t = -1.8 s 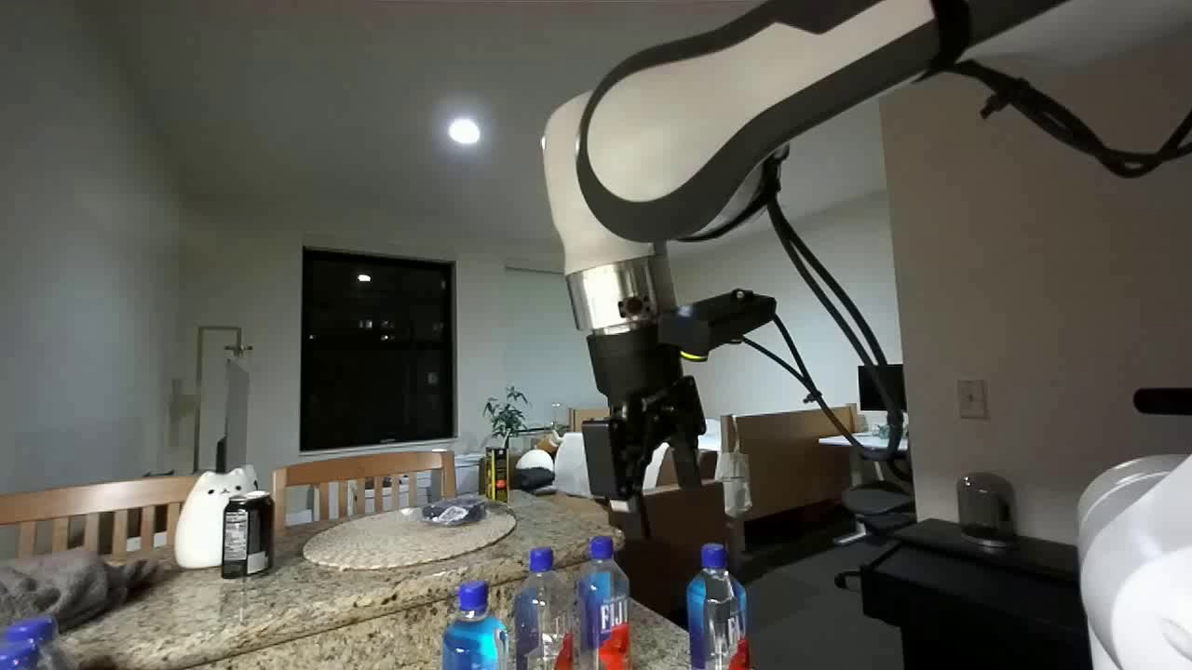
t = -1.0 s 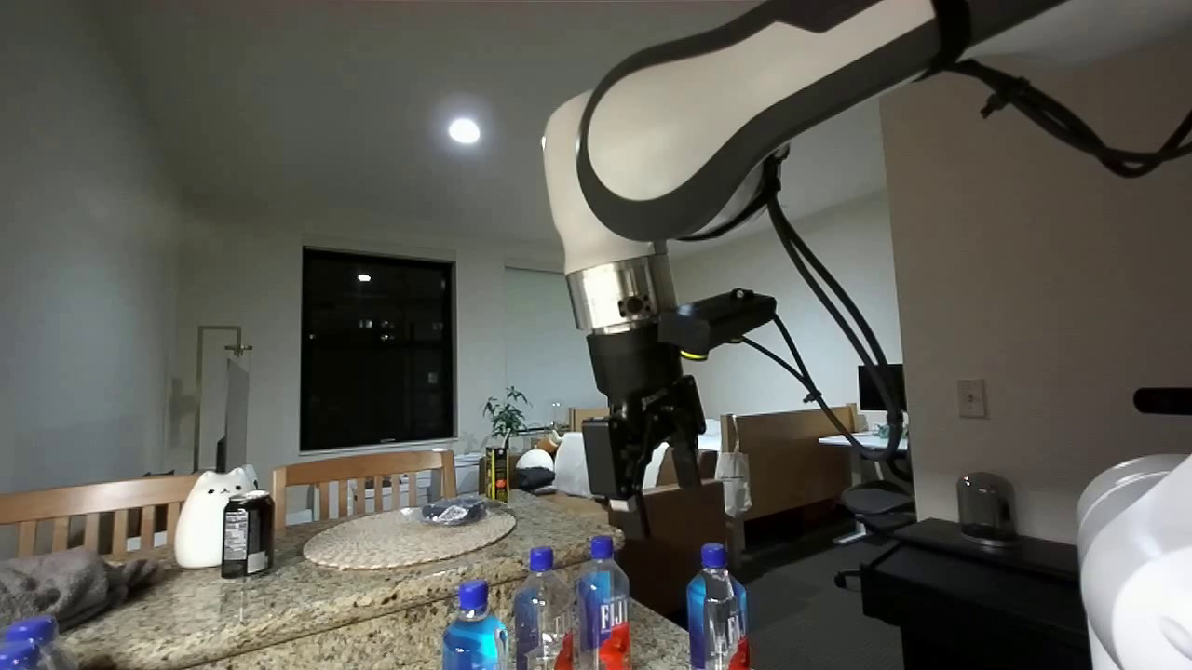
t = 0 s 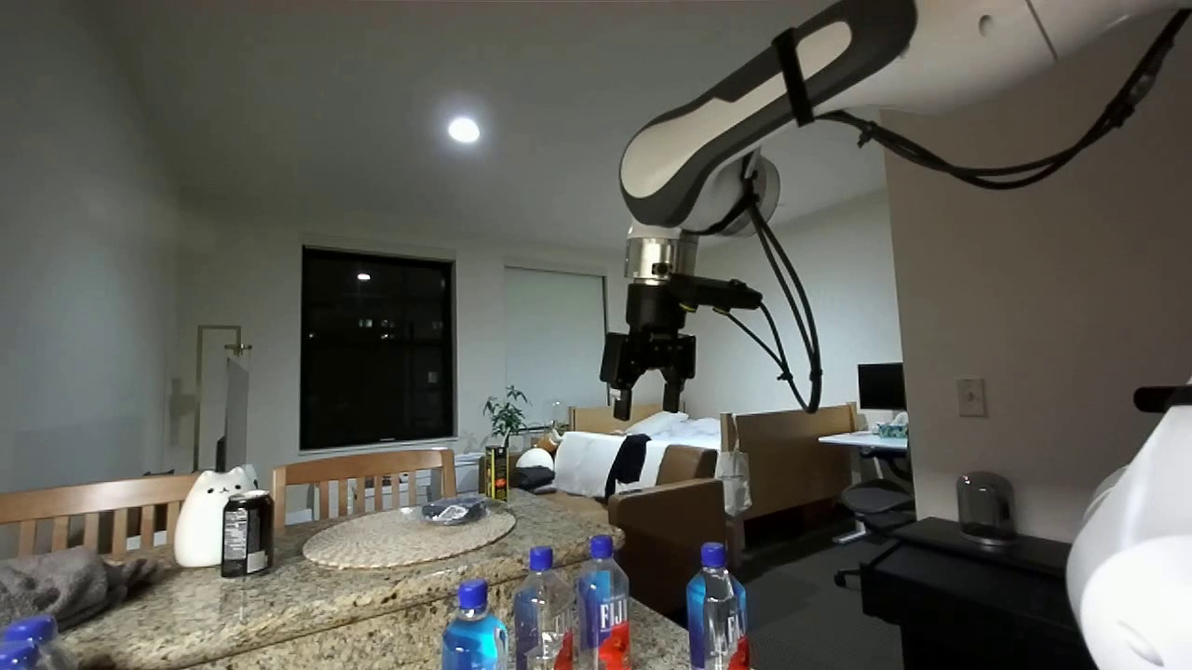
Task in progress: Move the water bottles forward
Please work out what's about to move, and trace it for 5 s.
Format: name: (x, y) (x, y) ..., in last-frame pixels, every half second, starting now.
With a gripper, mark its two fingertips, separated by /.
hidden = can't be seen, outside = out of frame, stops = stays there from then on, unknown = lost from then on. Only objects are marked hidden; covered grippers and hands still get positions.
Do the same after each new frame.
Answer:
Fiji water bottle with blue cap: (603, 614) (603, 614) (603, 614) (603, 614) (603, 614) (603, 614) (603, 614) (604, 614) (610, 613) (606, 605) (611, 584)
gripper: (670, 414)/(624, 421) (660, 424)/(617, 432) (659, 423)/(617, 432) (655, 437)/(613, 446) (644, 497)/(593, 509) (639, 518)/(583, 528) (641, 534)/(585, 547) (633, 551)/(596, 561) (624, 557)/(604, 562) (620, 554)/(600, 559) (624, 530)/(604, 535)

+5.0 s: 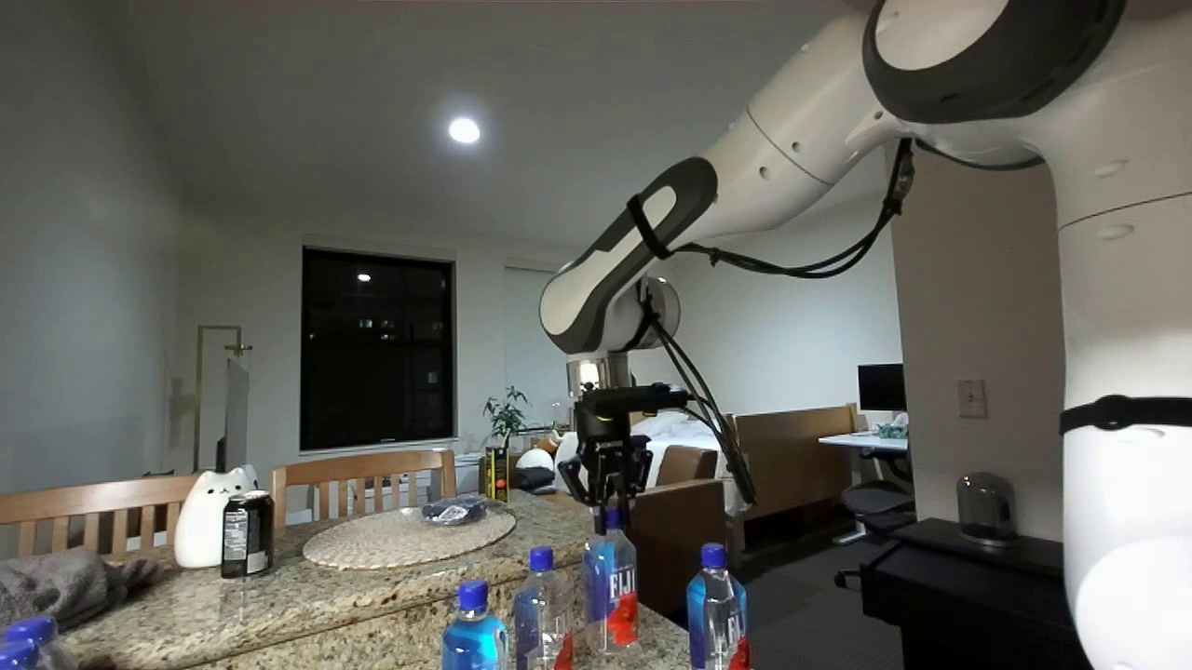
Fiji water bottle with blue cap: (611, 584) (642, 597) (667, 618) (677, 627) (694, 626) stops
gripper: (624, 530)/(604, 535) (658, 538)/(636, 544) (682, 563)/(660, 570) (691, 574)/(671, 583) (707, 571)/(689, 580) (714, 582)/(695, 592) (710, 581)/(691, 591) (704, 580)/(686, 589) (714, 572)/(674, 592) (691, 542)/(641, 565) (627, 512)/(580, 532)

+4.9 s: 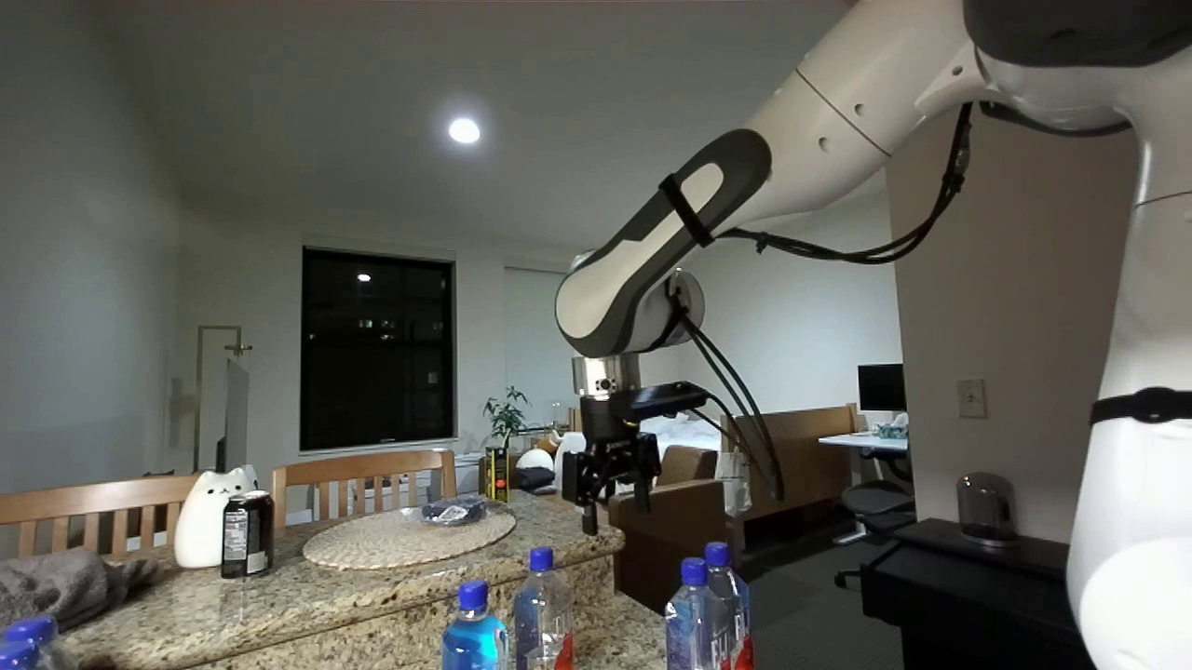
Fiji water bottle with blue cap: (544, 625) (543, 625) (542, 625) (542, 625) (542, 625) (542, 625) (542, 625) (537, 627) (541, 624) (556, 615) (586, 599)
gripper: (643, 514)/(595, 534) (589, 524)/(545, 545) (534, 548)/(488, 570) (538, 544)/(491, 564) (559, 541)/(507, 560) (572, 556)/(514, 576) (559, 567)/(516, 582) (537, 573)/(516, 580) (538, 573)/(517, 580) (558, 555)/(537, 562) (591, 538)/(570, 542)

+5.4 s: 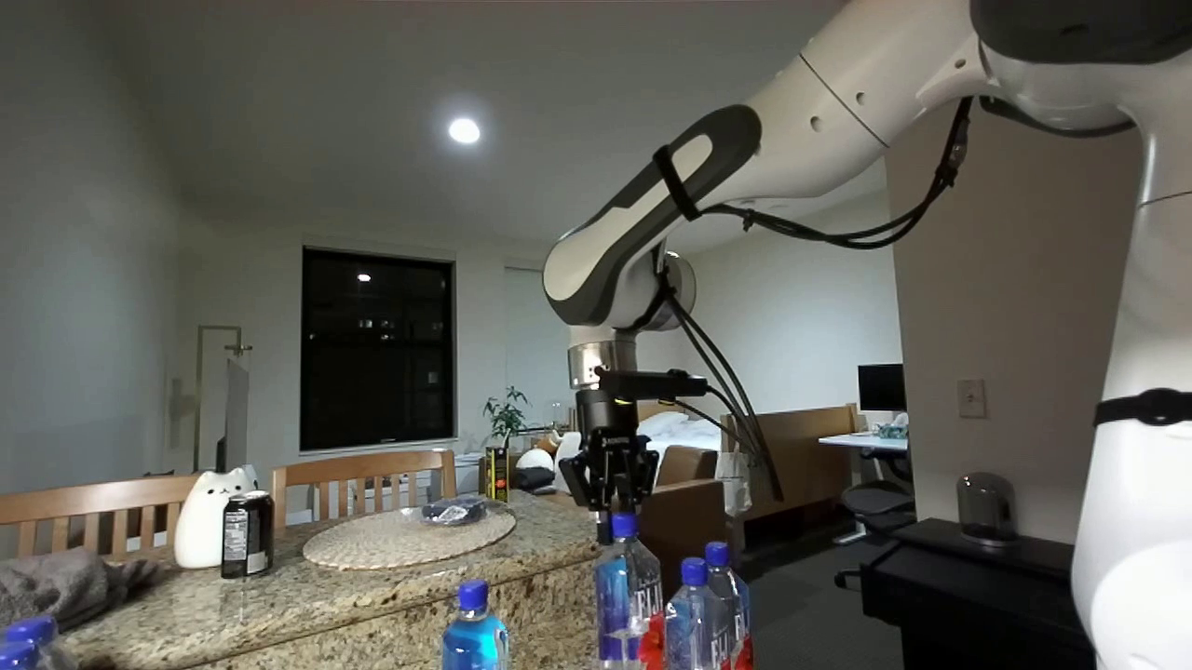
Fiji water bottle with blue cap: (629, 599) (631, 605) (638, 622) (651, 634) (663, 640) (670, 647) stops
gripper: (630, 540)/(609, 545) (632, 544)/(611, 549) (637, 567)/(617, 574) (650, 578)/(631, 587) (665, 586)/(646, 596) (670, 596)/(651, 606) (669, 601)/(650, 612) (660, 604)/(641, 615) (659, 603)/(640, 614) (659, 602)/(638, 613) (667, 585)/(622, 609)

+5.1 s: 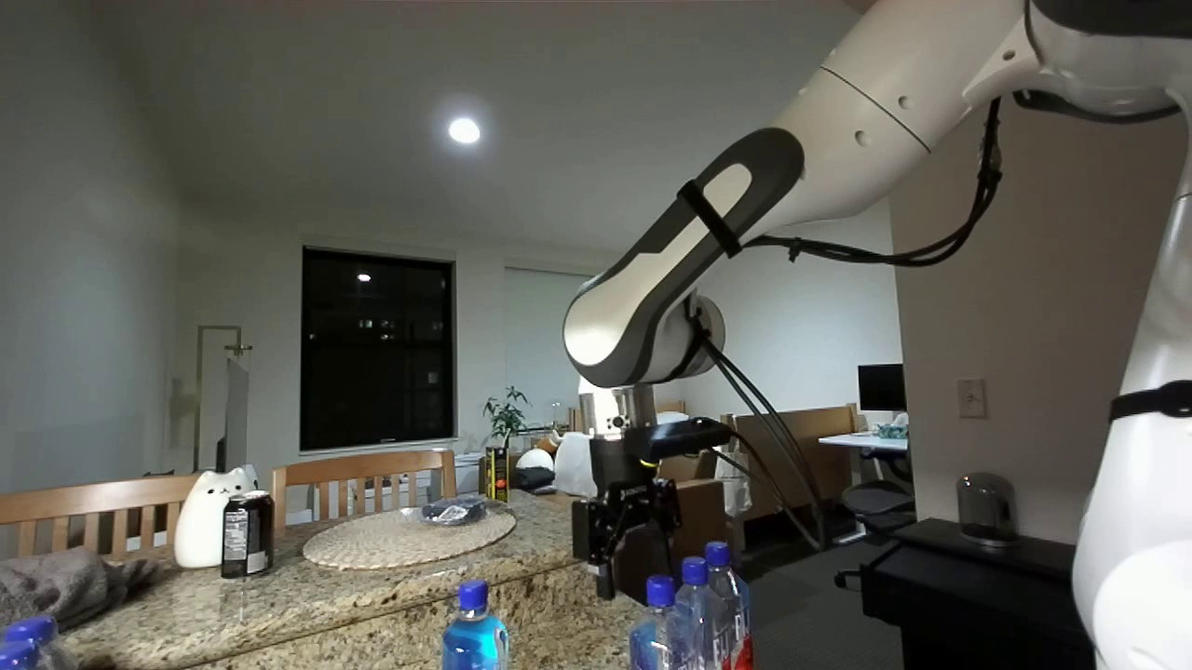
Fiji water bottle with blue cap: (475, 648) (475, 648) (475, 648) (467, 649) (459, 649) (455, 649) (456, 648) (443, 651) stops
gripper: (662, 573)/(610, 598) (590, 533)/(533, 551) (527, 556)/(453, 575) (516, 592)/(440, 615) (485, 623)/(422, 643) (472, 625)/(427, 641) (476, 622)/(432, 637) (495, 581)/(422, 604) (494, 579)/(431, 601) (471, 597)/(443, 608) (485, 587)/(425, 613)

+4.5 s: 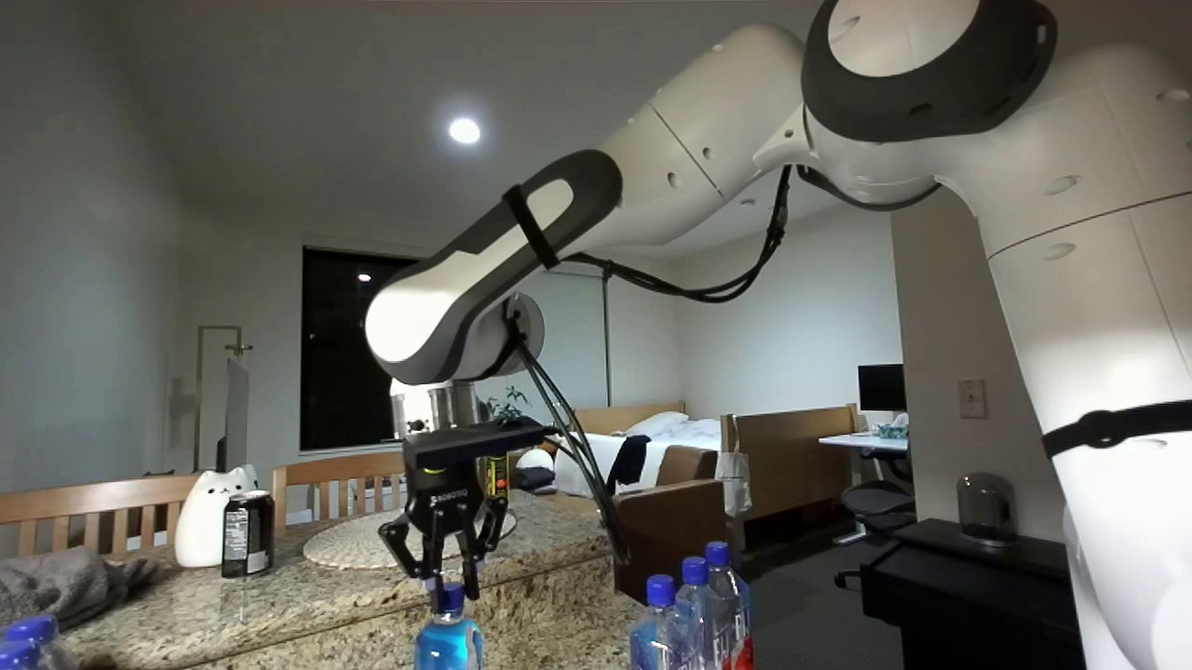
gripper: (471, 597)/(442, 609) (486, 586)/(423, 613) (476, 603)/(432, 621) (460, 613)/(453, 616) (473, 607)/(452, 616) (487, 595)/(433, 619) (481, 591)/(411, 622) (465, 606)/(422, 625) (456, 611)/(429, 623) (457, 611)/(431, 622) (470, 579)/(445, 589)

